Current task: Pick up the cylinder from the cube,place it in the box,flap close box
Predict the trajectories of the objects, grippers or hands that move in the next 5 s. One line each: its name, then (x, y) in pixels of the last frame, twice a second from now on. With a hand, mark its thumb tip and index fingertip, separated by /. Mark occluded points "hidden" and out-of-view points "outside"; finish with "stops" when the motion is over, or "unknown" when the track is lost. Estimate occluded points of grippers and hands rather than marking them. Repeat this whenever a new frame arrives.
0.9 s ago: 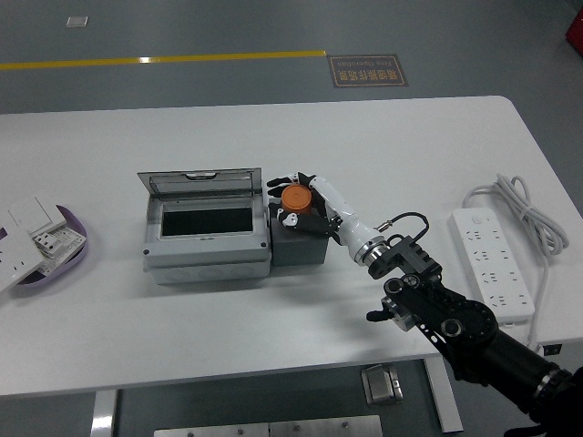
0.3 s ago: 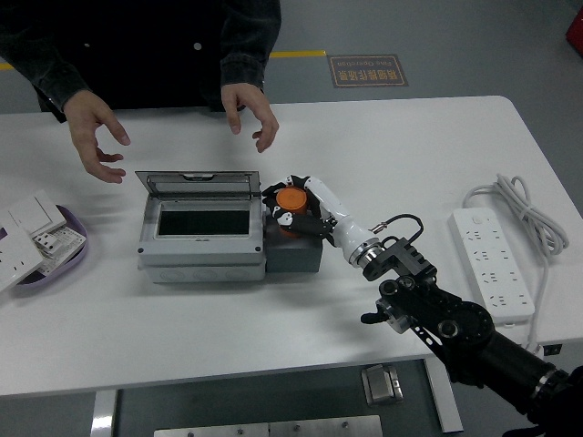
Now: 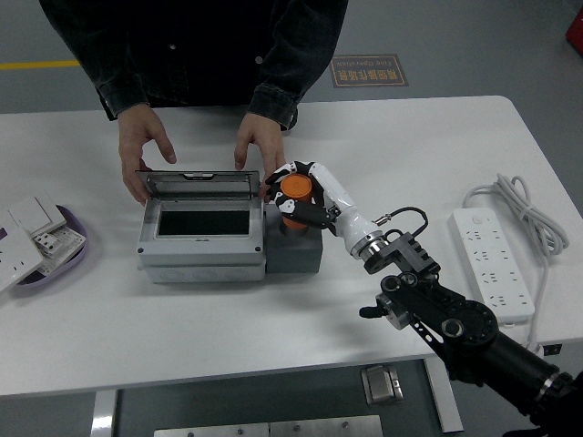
orange cylinder: (295, 201) (239, 202) (223, 214) (228, 210) (234, 206) (217, 220) (197, 230) (193, 233) stops
black and white robot hand: (276, 196)/(266, 182) (215, 211)/(200, 197) (200, 233)/(186, 221) (206, 230)/(194, 218) (211, 225)/(191, 203) (197, 230)/(184, 196) (179, 231)/(165, 185) (197, 174)/(195, 119) (222, 182)/(217, 134) (218, 211)/(211, 165) (228, 238)/(222, 195)
human hand on the left: (174, 162)/(144, 201) (178, 156)/(148, 205) (175, 158)/(150, 208) (175, 158)/(150, 208) (175, 157)/(150, 208) (175, 157)/(150, 208) (176, 158)/(150, 208) (179, 158)/(150, 208) (178, 158)/(150, 208) (177, 158)/(147, 208) (143, 147)/(108, 177)
human hand on the right: (239, 168)/(266, 197) (245, 159)/(273, 188) (241, 164)/(269, 197) (240, 162)/(269, 194) (241, 161)/(271, 191) (242, 161)/(270, 192) (242, 159)/(269, 197) (242, 159)/(270, 199) (243, 160)/(270, 199) (245, 163)/(271, 196) (217, 156)/(242, 177)

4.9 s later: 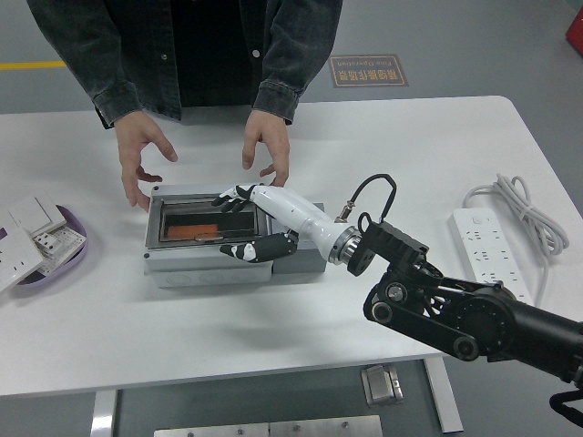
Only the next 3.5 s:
black and white robot hand: (220, 249)/(212, 204) (261, 197)/(260, 158) (343, 157)/(350, 129) (346, 196)/(351, 173) (343, 209)/(350, 180) (355, 191)/(365, 160) (368, 155)/(381, 138) (439, 137)/(387, 133)
human hand on the left: (175, 160)/(134, 205) (14, 94)/(5, 66) outside outside outside outside outside outside
human hand on the right: (246, 168)/(276, 191) (102, 108)/(108, 122) outside outside outside outside outside outside

